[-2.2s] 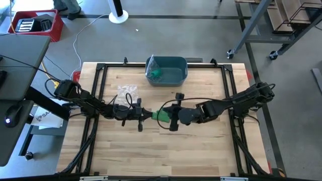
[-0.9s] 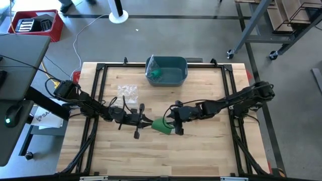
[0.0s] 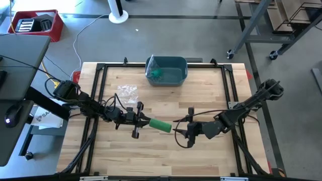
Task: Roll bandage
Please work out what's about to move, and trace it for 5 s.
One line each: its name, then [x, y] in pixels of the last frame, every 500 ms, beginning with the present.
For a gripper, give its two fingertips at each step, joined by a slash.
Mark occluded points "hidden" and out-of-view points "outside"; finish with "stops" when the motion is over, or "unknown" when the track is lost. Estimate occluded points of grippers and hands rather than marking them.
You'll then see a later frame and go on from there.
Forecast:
green bandage roll: [160, 125] [160, 125] [161, 126] [162, 127] [163, 130] [163, 132] [162, 125] [163, 124] [165, 124] [165, 123] [164, 119]
robot's left gripper: [155, 121]/[155, 122] [155, 121]/[155, 121] [155, 120]/[155, 120] [153, 115]/[152, 121] [154, 116]/[152, 123] [156, 113]/[155, 119] [156, 112]/[157, 118] [155, 116]/[154, 122] [156, 118]/[155, 127] [158, 115]/[157, 124] [158, 120]/[157, 125]
robot's right gripper: [173, 129]/[173, 122] [170, 127]/[170, 120] [166, 125]/[166, 122] [169, 128]/[169, 128] [169, 128]/[168, 128] [168, 136]/[167, 135] [167, 121]/[167, 121] [166, 120]/[166, 119] [171, 120]/[171, 120] [169, 119]/[169, 119] [165, 120]/[165, 120]

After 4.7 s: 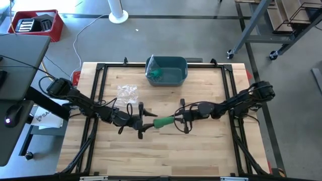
green bandage roll: [164, 122] [164, 116] [164, 110] [164, 109] [164, 109] [165, 109] [165, 110] [165, 112] [165, 115] [164, 117] [164, 118]
robot's left gripper: [158, 116]/[157, 123] [157, 120]/[157, 122] [158, 110]/[158, 110] [160, 107]/[160, 108] [160, 108]/[160, 108] [160, 108]/[160, 109] [161, 108]/[161, 109] [160, 108]/[160, 108] [160, 112]/[160, 112] [159, 118]/[159, 119] [159, 110]/[159, 111]
robot's right gripper: [168, 118]/[168, 118] [165, 119]/[165, 118] [176, 122]/[176, 116] [164, 121]/[164, 118] [162, 119]/[162, 117] [163, 116]/[163, 114] [165, 113]/[165, 112] [165, 126]/[165, 126] [163, 120]/[163, 120] [160, 116]/[160, 116] [165, 130]/[165, 130]

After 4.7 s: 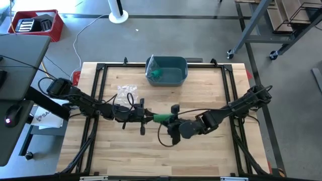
robot's right gripper: [160, 121]/[160, 121] [164, 129]/[164, 129] [159, 122]/[159, 122] [162, 118]/[162, 118] [164, 117]/[164, 117] [167, 132]/[167, 126] [170, 128]/[170, 122] [170, 124]/[170, 119] [170, 130]/[169, 124] [171, 135]/[169, 129] [167, 124]/[166, 120]

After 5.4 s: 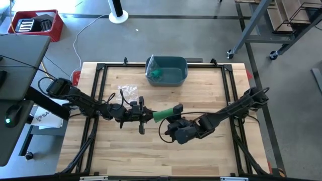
robot's right gripper: [166, 117]/[166, 115] [168, 119]/[168, 119] [168, 125]/[168, 125] [171, 126]/[170, 122] [167, 127]/[166, 122] [170, 129]/[169, 125] [169, 120]/[168, 116] [169, 122]/[169, 122] [169, 125]/[169, 125] [168, 122]/[168, 118] [167, 122]/[167, 122]

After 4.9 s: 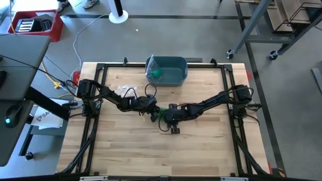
green bandage roll: [164, 114] [168, 114] [170, 114] [171, 115] [171, 116] [171, 116] [171, 116] [170, 121] [166, 130] [162, 132] [164, 126]
robot's left gripper: [162, 110]/[162, 111] [164, 112]/[164, 112] [165, 113]/[166, 113] [166, 114]/[166, 114] [166, 115]/[167, 115] [167, 114]/[167, 115] [167, 114]/[167, 114] [166, 119]/[166, 119] [163, 127]/[163, 127] [159, 128]/[159, 128] [160, 123]/[160, 123]
robot's right gripper: [167, 121]/[167, 121] [169, 117]/[169, 117] [173, 112]/[173, 112] [175, 112]/[175, 112] [172, 113]/[172, 112] [170, 117]/[171, 112] [169, 121]/[170, 115] [177, 121]/[178, 115] [177, 128]/[177, 122] [178, 133]/[177, 127] [175, 128]/[175, 122]

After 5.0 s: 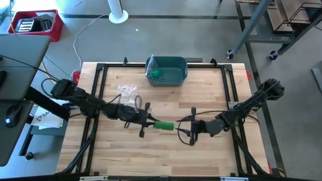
green bandage roll: [164, 126] [165, 120] [165, 122] [168, 121] [169, 119] [169, 118] [169, 118] [169, 118] [168, 118] [166, 119] [164, 119]
clear plastic bag: [127, 96] [127, 96] [127, 96] [127, 96] [127, 95] [128, 95] [136, 97] [138, 98] [139, 99] [144, 105] [151, 109]
robot's left gripper: [160, 123]/[160, 123] [162, 118]/[162, 118] [163, 117]/[163, 119] [155, 114]/[155, 118] [144, 109]/[145, 113] [129, 101]/[131, 105] [138, 104]/[139, 105] [138, 113]/[138, 116] [129, 108]/[130, 111] [139, 115]/[139, 115] [145, 121]/[145, 122]
robot's right gripper: [175, 128]/[175, 122] [167, 122]/[167, 114] [167, 124]/[167, 118] [170, 122]/[170, 120] [171, 120]/[171, 115] [169, 118]/[170, 112] [169, 118]/[170, 111] [169, 120]/[170, 113] [169, 120]/[170, 113] [164, 123]/[163, 116] [153, 121]/[152, 116]

